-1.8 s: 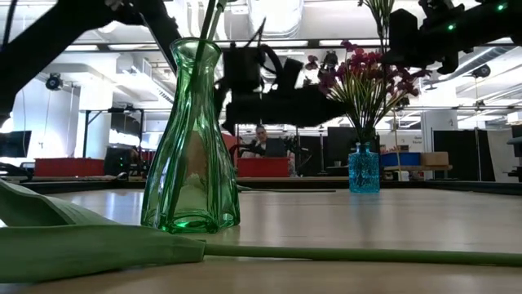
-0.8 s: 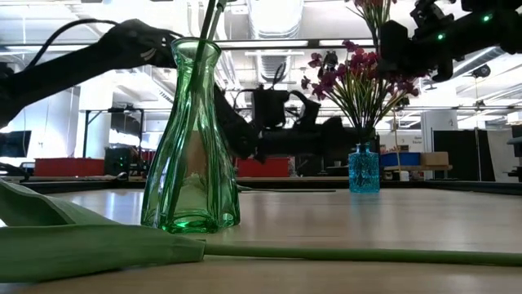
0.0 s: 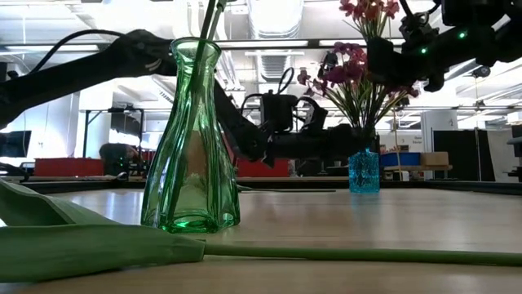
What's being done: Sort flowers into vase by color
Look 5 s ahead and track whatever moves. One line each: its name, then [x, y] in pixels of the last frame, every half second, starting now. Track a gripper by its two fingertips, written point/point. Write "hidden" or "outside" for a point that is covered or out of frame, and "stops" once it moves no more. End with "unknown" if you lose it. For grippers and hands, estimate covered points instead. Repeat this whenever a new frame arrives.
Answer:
red flower bunch: [372, 51] [369, 51] [368, 50] [368, 56] [366, 64] [363, 67] [359, 73] [357, 81] [358, 75] [373, 68] [377, 81]
robot's left gripper: [357, 145]/[373, 141] [362, 146]/[379, 141] [363, 147]/[380, 143] [364, 147]/[377, 143] [367, 146]/[374, 145] [371, 147]/[377, 145] stops
robot's right gripper: [372, 80]/[372, 80] [370, 79]/[370, 79] [368, 79]/[369, 79] [371, 81]/[371, 81] [366, 88]/[366, 88] [365, 96]/[366, 96] [363, 100]/[364, 101] [362, 111]/[362, 111] [362, 107]/[367, 107] [364, 84]/[373, 86] [366, 96]/[367, 96]

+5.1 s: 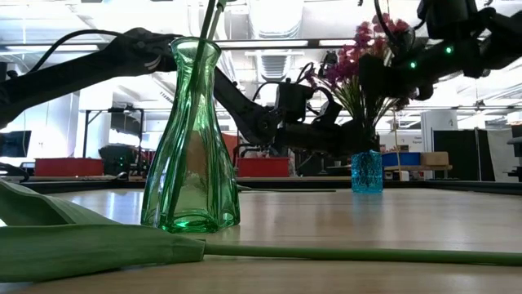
red flower bunch: [377, 84] [373, 88] [373, 88] [369, 91] [367, 91] [368, 90] stops
robot's right gripper: [363, 93]/[366, 93] [359, 93]/[372, 94] [365, 82]/[376, 83] [362, 100]/[362, 100] [361, 102]/[363, 102] [358, 93]/[370, 95] [368, 82]/[382, 87] [367, 75]/[382, 82] [370, 88]/[371, 88] [370, 84]/[376, 86] [374, 76]/[386, 83]

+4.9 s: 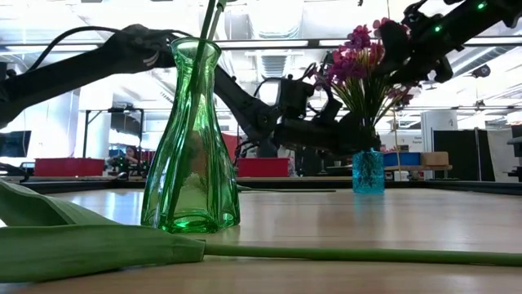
long-stemmed flower with dark leaves: [245, 188] [245, 188] [245, 188] [245, 188] [245, 188] [245, 188] [245, 188] [239, 182] [225, 166] [208, 54] [230, 14]
robot's left gripper: [372, 147]/[382, 142] [364, 138]/[375, 132] [344, 144]/[354, 137] [290, 123]/[296, 112] [236, 113]/[228, 109] [246, 156]/[242, 156] [242, 193]/[238, 193] [235, 195]/[234, 195] [207, 167]/[207, 167] [196, 76]/[196, 76] [242, 19]/[241, 19]
robot's right gripper: [373, 77]/[384, 82] [377, 81]/[392, 90] [381, 78]/[393, 91] [382, 78]/[393, 92] [385, 73]/[392, 91] [401, 67]/[406, 90] [401, 70]/[406, 93] [403, 76]/[409, 98] [408, 43]/[402, 66] outside outside

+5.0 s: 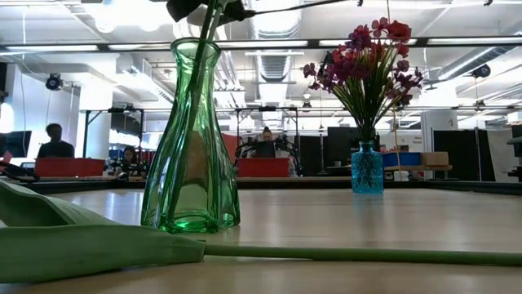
long-stemmed flower with dark leaves: [230, 14] [253, 2] [273, 2] [277, 2] hidden hidden hidden hidden hidden hidden hidden
robot's left gripper: [242, 19]/[241, 19] [262, 8]/[262, 9] [271, 9]/[271, 9] [274, 3]/[272, 8] outside outside outside outside outside outside outside
robot's right gripper: outside outside/[288, 13] [282, 6]/[284, 21] [280, 19]/[280, 20] [302, 11]/[302, 11] outside outside outside outside outside outside

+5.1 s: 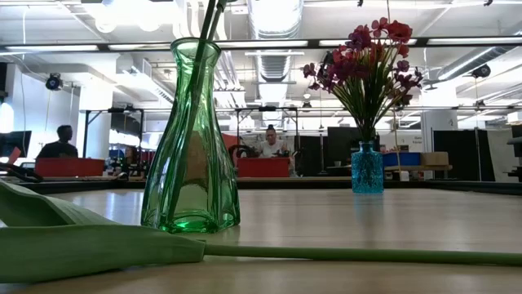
long-stemmed flower with dark leaves: hidden hidden hidden [204, 5] [202, 12] [199, 22] [201, 22] [206, 19] [211, 16] stops

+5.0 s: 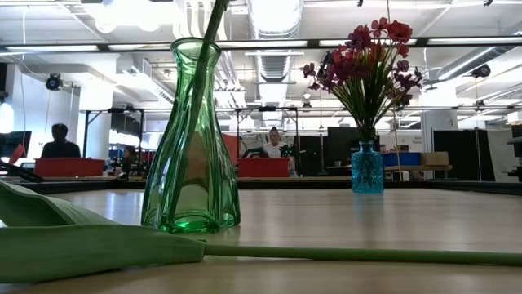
long-stemmed flower with dark leaves: [215, 16] [214, 18] [214, 20] [210, 24] [202, 27] [196, 30] [193, 32] [187, 34] [193, 34] stops
robot's right gripper: outside outside outside outside outside outside outside outside outside outside/[387, 57] [343, 187]/[329, 187]

